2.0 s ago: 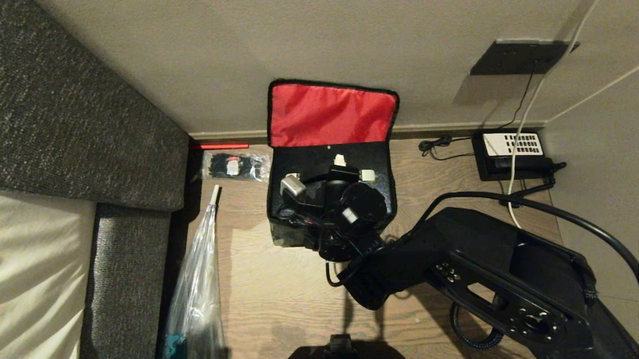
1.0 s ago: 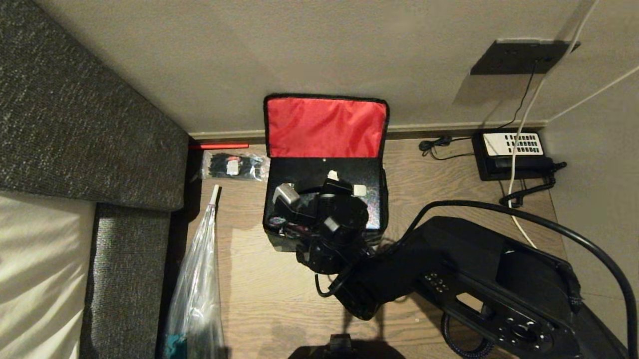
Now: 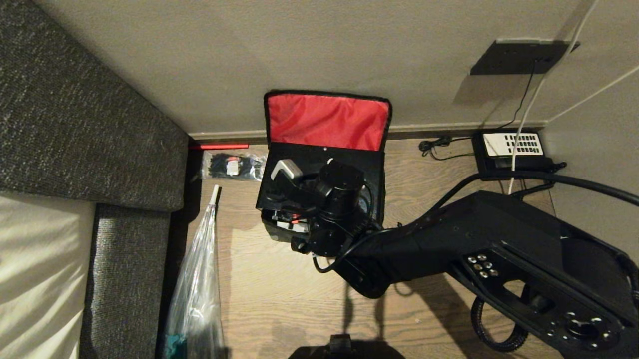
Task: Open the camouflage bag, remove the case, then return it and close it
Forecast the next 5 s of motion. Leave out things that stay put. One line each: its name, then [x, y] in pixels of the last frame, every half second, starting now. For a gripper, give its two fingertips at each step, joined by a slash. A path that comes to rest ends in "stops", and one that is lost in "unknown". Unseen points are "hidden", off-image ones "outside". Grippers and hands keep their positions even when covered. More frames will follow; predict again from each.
black case with handle: [319, 189] [315, 178] [341, 174] [372, 170] [435, 172] [486, 174] [481, 187] [466, 207] [463, 222] stops
robot's right gripper: [317, 152]/[320, 148] [312, 139]/[315, 135] [331, 132]/[334, 128] [386, 124]/[390, 119] [465, 124]/[470, 119] [536, 126]/[543, 120] [529, 149]/[536, 145] [499, 177]/[504, 174] [488, 196]/[492, 194] [477, 209]/[492, 200] [465, 217]/[494, 197]

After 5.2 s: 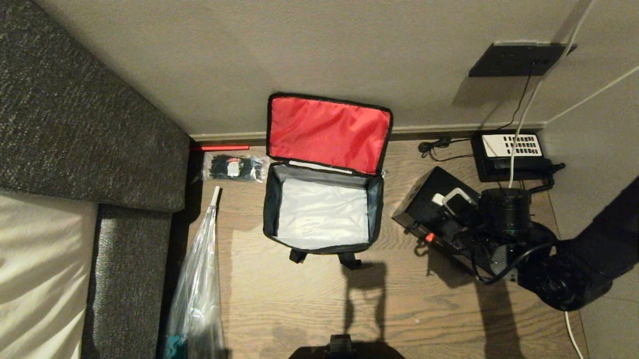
robot's right gripper: [466, 218]/[497, 195] [556, 201]/[558, 200] outside outside outside outside stops

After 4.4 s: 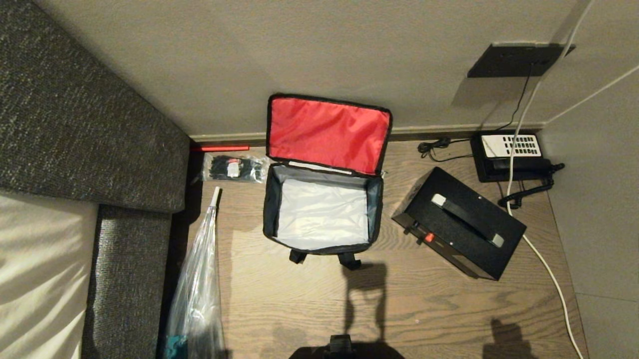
robot's right gripper: outside outside outside outside outside [500, 191]/[501, 191] [444, 200]/[457, 198] [449, 215]/[477, 198] [485, 213]/[515, 183] [480, 219]/[509, 187] [461, 217]/[492, 188]

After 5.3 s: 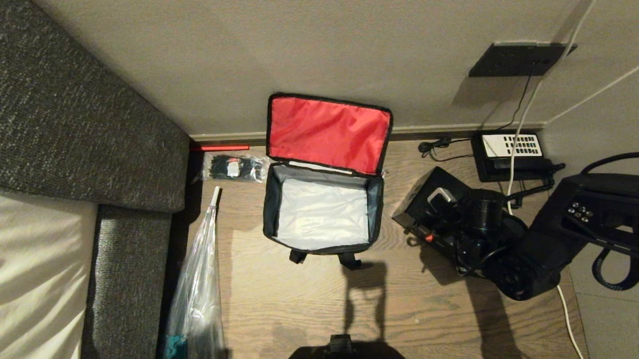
black case with handle: [458, 223] [460, 221] [462, 219] [464, 217] [465, 217] [466, 216] [466, 215] [464, 215] [461, 207] [456, 192] [452, 177]
robot's right gripper: [457, 213]/[489, 185] [458, 208]/[490, 182] [473, 191]/[508, 167] [480, 193]/[516, 167] [485, 190]/[508, 174] [492, 184]/[495, 182] [492, 186]/[495, 183] [495, 188]/[498, 185] [514, 165]/[518, 160] [513, 136]/[517, 132] [484, 128]/[488, 123]

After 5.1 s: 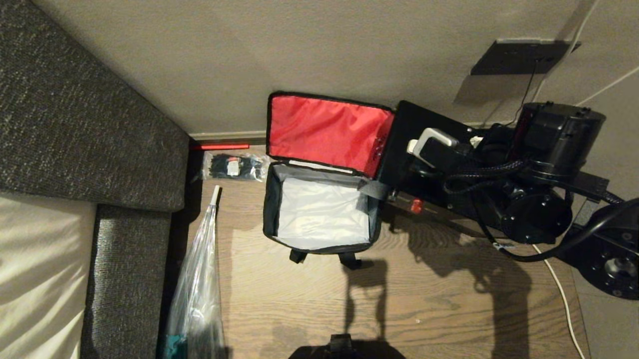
black case with handle: [450, 174] [422, 171] [374, 167] [342, 174] [328, 180] [323, 186] [324, 190] [323, 194] [323, 200] [323, 205] [322, 212]
robot's right gripper: [477, 130]/[481, 125] [438, 121]/[442, 116] [387, 120]/[390, 115] [351, 135]/[354, 130] [322, 147]/[325, 142] [312, 144]/[314, 140] [313, 154]/[315, 149] [312, 160]/[314, 155] [312, 169]/[314, 164] [312, 177]/[313, 172] [311, 188]/[312, 184]

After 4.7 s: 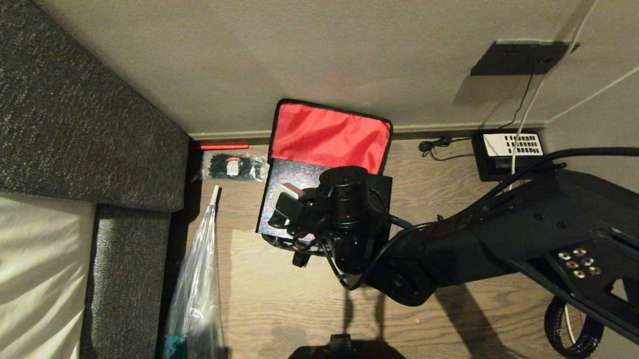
camouflage bag with red-lined lid: [327, 182] [327, 190] [326, 190] [326, 190] [326, 197] [325, 205] [325, 210] [327, 209] [327, 208] stops
black case with handle: [323, 207] [322, 217] [321, 216] [324, 206] [324, 213] [323, 221] [323, 227] [324, 229] [325, 230] [327, 224] [332, 212]
robot's right gripper: [311, 179]/[313, 174] [309, 194]/[311, 190] [310, 191]/[312, 187] [311, 175]/[313, 170] [301, 178]/[303, 173] [302, 185]/[305, 180] [312, 200]/[314, 196] [313, 206]/[315, 202] [316, 210]/[318, 206] [319, 199]/[321, 195] [322, 183]/[325, 179]

